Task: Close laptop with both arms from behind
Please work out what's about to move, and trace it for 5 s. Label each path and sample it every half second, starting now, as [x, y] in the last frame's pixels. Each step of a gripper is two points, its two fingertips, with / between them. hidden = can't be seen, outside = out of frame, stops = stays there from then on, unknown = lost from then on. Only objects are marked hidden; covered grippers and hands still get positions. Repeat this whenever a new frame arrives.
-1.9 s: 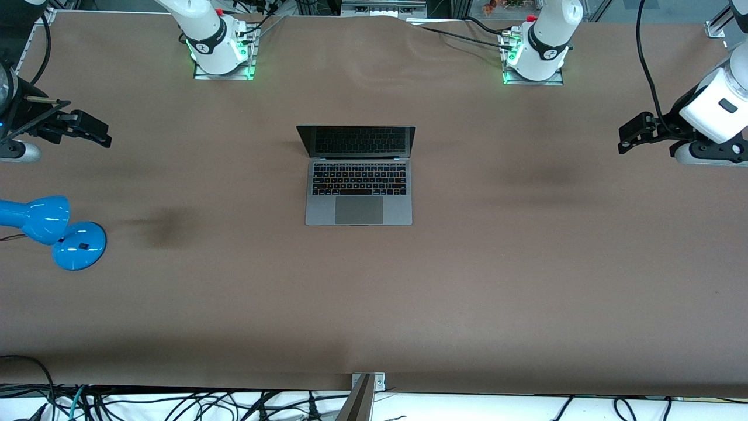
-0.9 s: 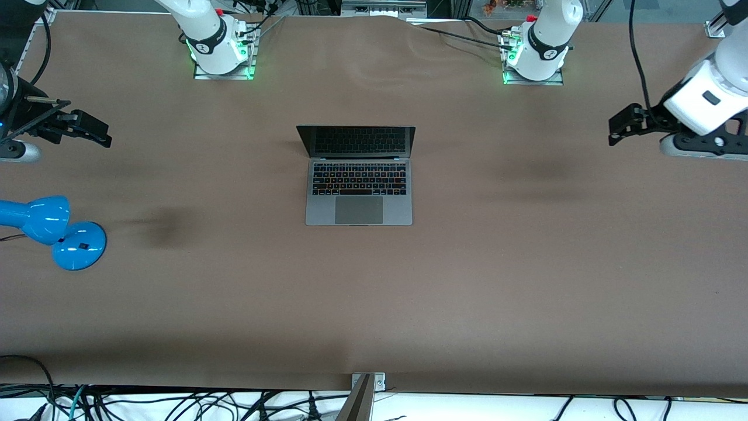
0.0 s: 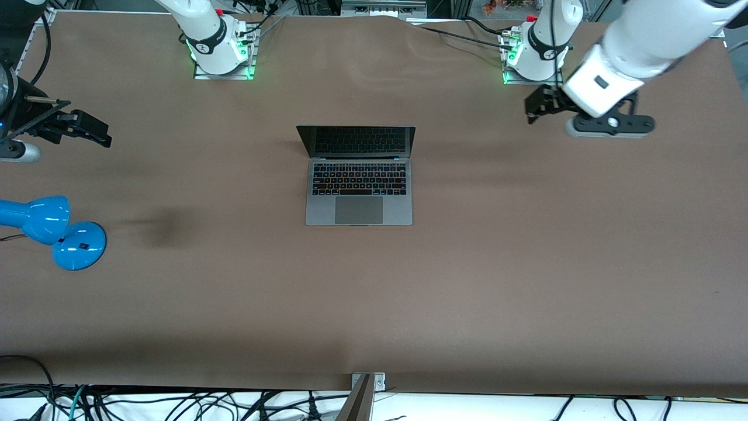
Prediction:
robot's left gripper: [530, 119]/[574, 120] [482, 100]/[523, 100] [437, 90]/[477, 89] [401, 100]/[437, 98] [395, 93]/[419, 92] [405, 92]/[405, 92] [401, 106]/[401, 105] [400, 117]/[401, 117] [398, 127]/[399, 127] stops
robot's right gripper: [64, 142]/[109, 145] [64, 142]/[109, 145] [64, 142]/[109, 145] [69, 141]/[114, 143] [111, 134]/[154, 133] [154, 120]/[196, 118] [217, 114]/[257, 113] [255, 109]/[290, 105] [291, 106]/[297, 105] [309, 117]/[310, 117] [316, 133]/[316, 133]

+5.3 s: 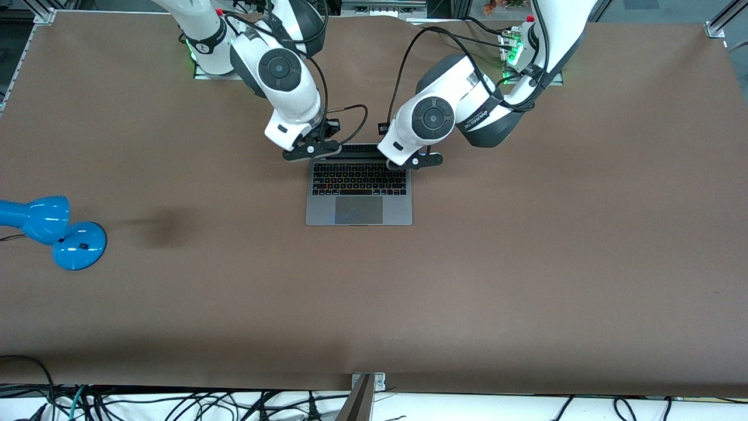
robot's left gripper: [398, 128]/[398, 128] [397, 138]/[397, 138] [400, 164]/[401, 163] [405, 181]/[405, 181] [401, 198]/[402, 198] [403, 202]/[403, 202] [402, 205]/[405, 204] [401, 212]/[425, 206] [430, 190]/[467, 183] [496, 179]/[540, 177] [588, 152]/[636, 150]
robot's right gripper: [319, 142]/[319, 142] [322, 159]/[322, 159] [320, 181]/[320, 181] [320, 196]/[320, 196] [320, 206]/[320, 206] [319, 212]/[320, 212] [313, 218]/[324, 217] [269, 220]/[303, 220] [225, 231]/[260, 233] [160, 235]/[199, 236] [78, 181]/[124, 183]

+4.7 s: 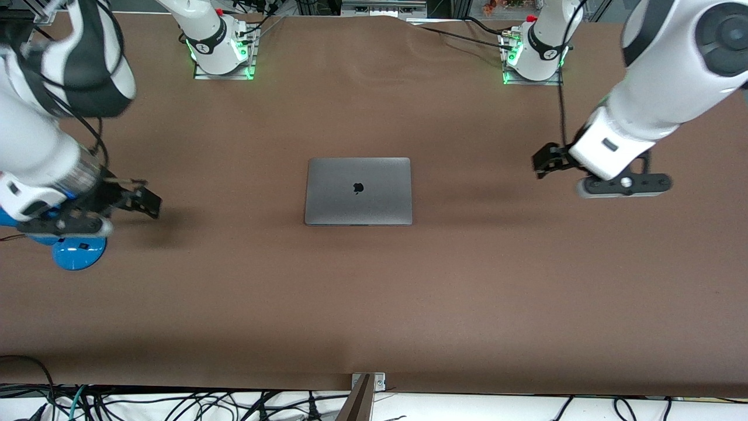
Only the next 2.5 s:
robot's left gripper: [539, 174]/[585, 172] [612, 128]/[661, 125] [633, 118]/[685, 117] [652, 146]/[702, 142] [676, 145]/[728, 143] [661, 141]/[713, 141]
robot's right gripper: [114, 215]/[157, 216] [54, 143]/[102, 148] [56, 138]/[102, 143] [63, 140]/[108, 144] stops

